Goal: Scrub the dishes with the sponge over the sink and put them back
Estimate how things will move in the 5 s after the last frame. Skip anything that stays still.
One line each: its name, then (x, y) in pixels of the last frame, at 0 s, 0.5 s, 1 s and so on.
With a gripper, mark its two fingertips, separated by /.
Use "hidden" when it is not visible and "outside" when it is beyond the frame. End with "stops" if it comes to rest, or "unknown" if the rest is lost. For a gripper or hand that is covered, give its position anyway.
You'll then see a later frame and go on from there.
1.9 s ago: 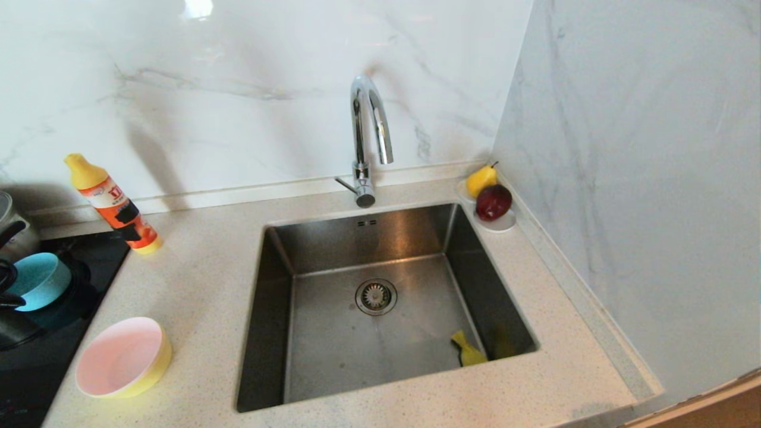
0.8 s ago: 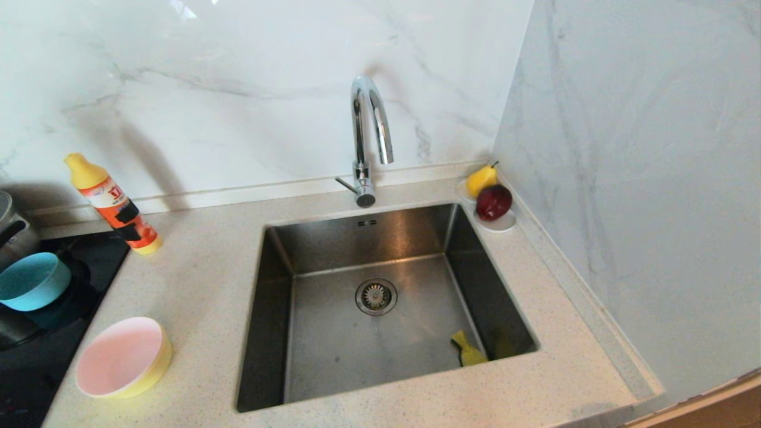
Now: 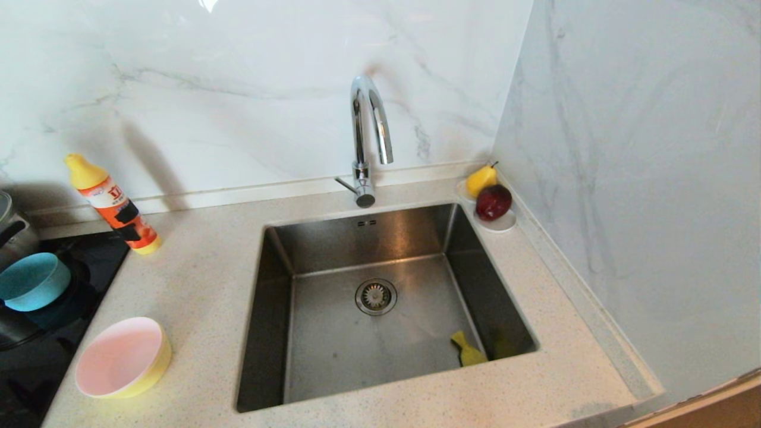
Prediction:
blue bowl: (32, 282) (32, 282) (32, 282) (32, 282) (30, 284) (26, 289) (21, 292) (8, 306) (10, 310) (34, 299) (71, 288)
robot's left gripper: outside outside/(0, 312) outside/(1, 301) outside outside/(1, 299) outside/(3, 311) outside outside outside (6, 334)/(7, 334) (51, 313)/(52, 313)

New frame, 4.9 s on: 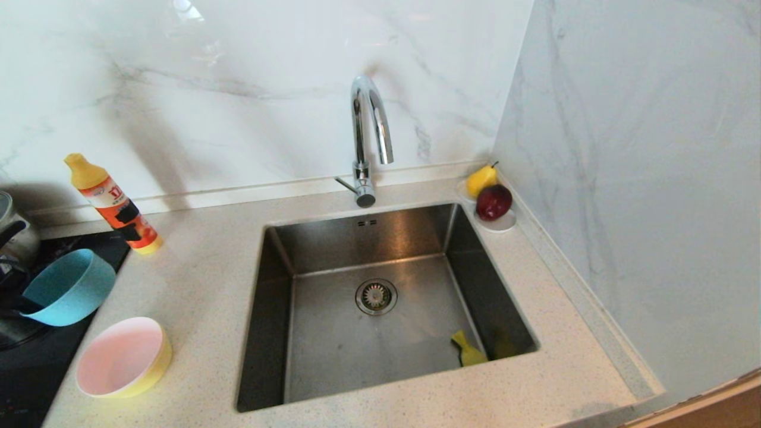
blue bowl: (68, 288) (95, 294) (115, 301) (125, 309) (128, 309) (123, 302) (132, 317) (135, 329) (141, 336) (147, 341) (152, 346)
pink and yellow bowl: (124, 358) (124, 358) (127, 352) (137, 338) (149, 339) (158, 349) stops
robot's left gripper: (43, 318)/(44, 317) (79, 306)/(79, 305) (92, 318)/(93, 318) (99, 331)/(100, 330) (101, 329)/(102, 328) (94, 321)/(95, 321) (103, 332)/(104, 332) (105, 349)/(106, 348) (107, 354)/(109, 353) (94, 359)/(124, 345) (69, 337)/(117, 315)

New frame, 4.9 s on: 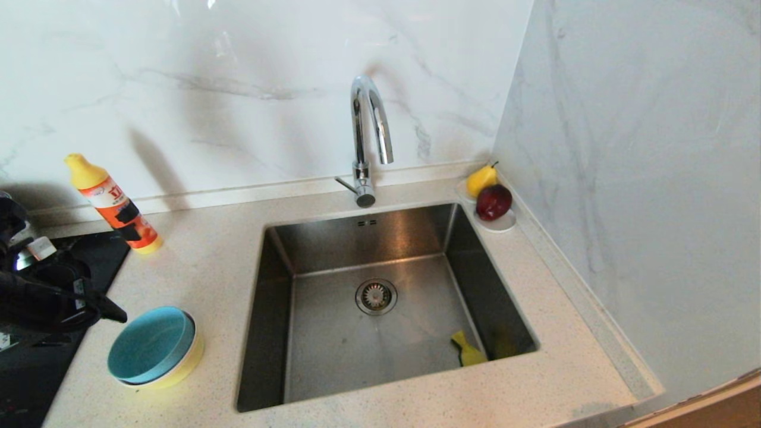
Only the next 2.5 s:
robot's left gripper: (70, 341)/(122, 317) (95, 311)/(96, 311) (109, 258)/(110, 258) (40, 300)/(41, 300) outside outside

